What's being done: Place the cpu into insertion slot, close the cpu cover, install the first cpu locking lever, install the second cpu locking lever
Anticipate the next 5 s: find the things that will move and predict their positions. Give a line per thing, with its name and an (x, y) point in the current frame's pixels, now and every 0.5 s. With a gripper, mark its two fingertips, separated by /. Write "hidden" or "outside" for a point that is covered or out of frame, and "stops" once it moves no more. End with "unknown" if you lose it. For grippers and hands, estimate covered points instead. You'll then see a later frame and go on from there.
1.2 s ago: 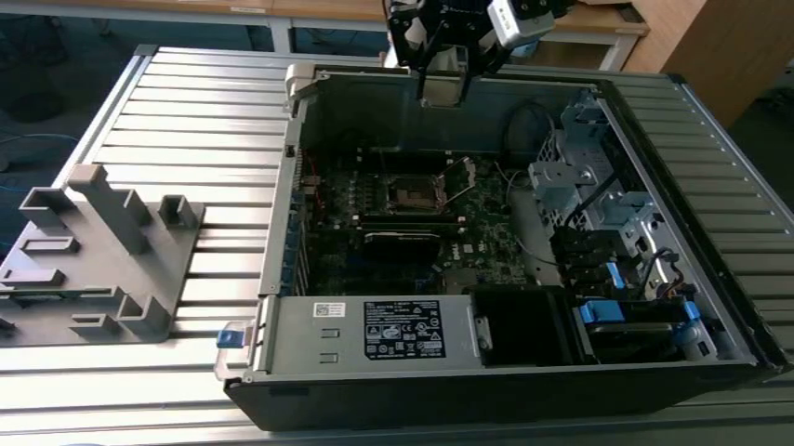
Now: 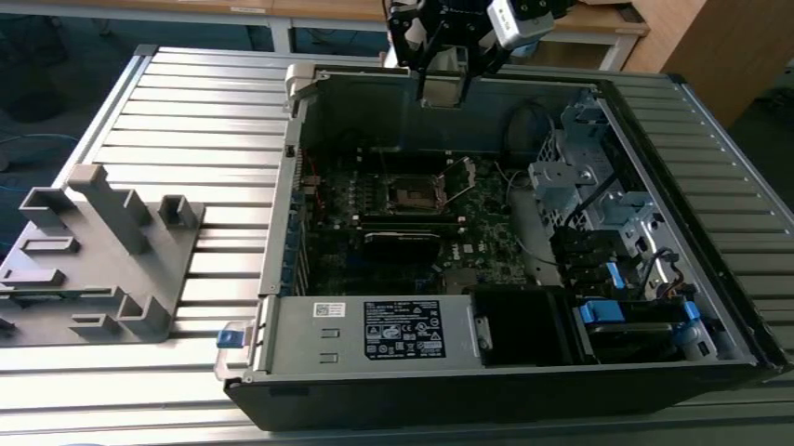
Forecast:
square silver CPU: (442, 93) (441, 96) (440, 99) (440, 100) (440, 102) (439, 104) (439, 106) stops

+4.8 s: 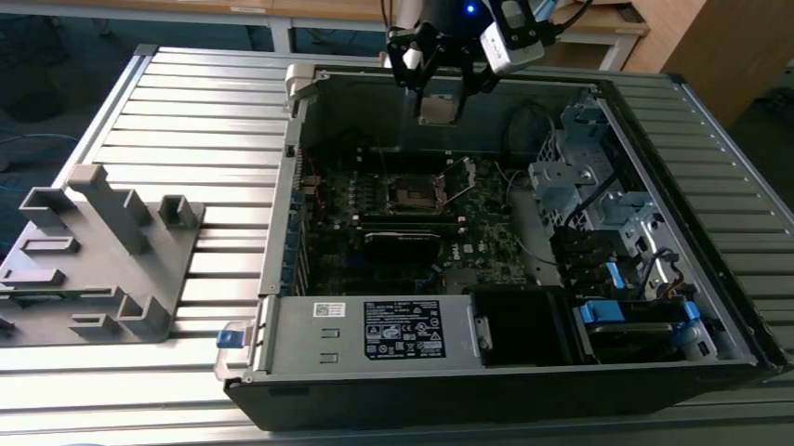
square silver CPU: (438, 111) (438, 113) (437, 114) (437, 115) (437, 116) (437, 117) (437, 118) (436, 120) (435, 123) stops

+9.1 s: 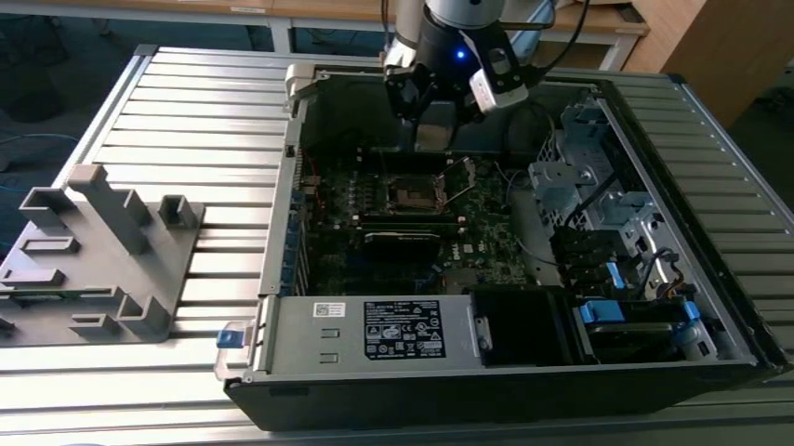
square silver CPU: (432, 138) (432, 139) (432, 140) (432, 141) (432, 143) (431, 144) (431, 146) (430, 148) (430, 150) stops

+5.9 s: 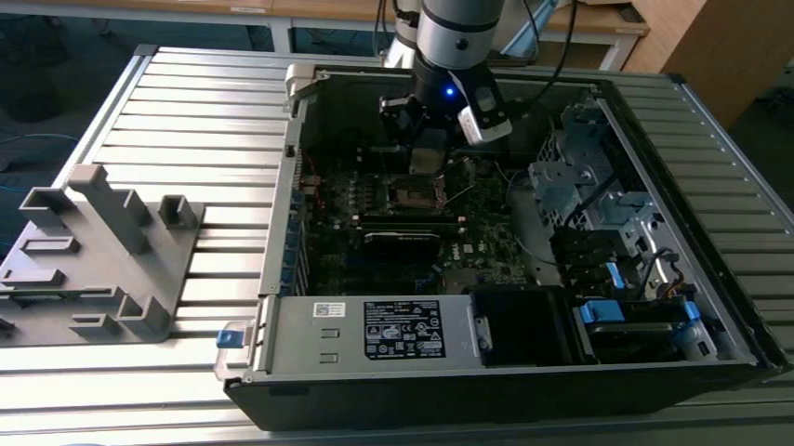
square silver CPU: (426, 161) (425, 165) (424, 168) (422, 171) (420, 173) stops
gripper: (443, 163)/(413, 163) (442, 167)/(413, 166) (441, 171)/(412, 170) (440, 173)/(411, 173) (437, 174)/(408, 174) (435, 177)/(406, 177) stops

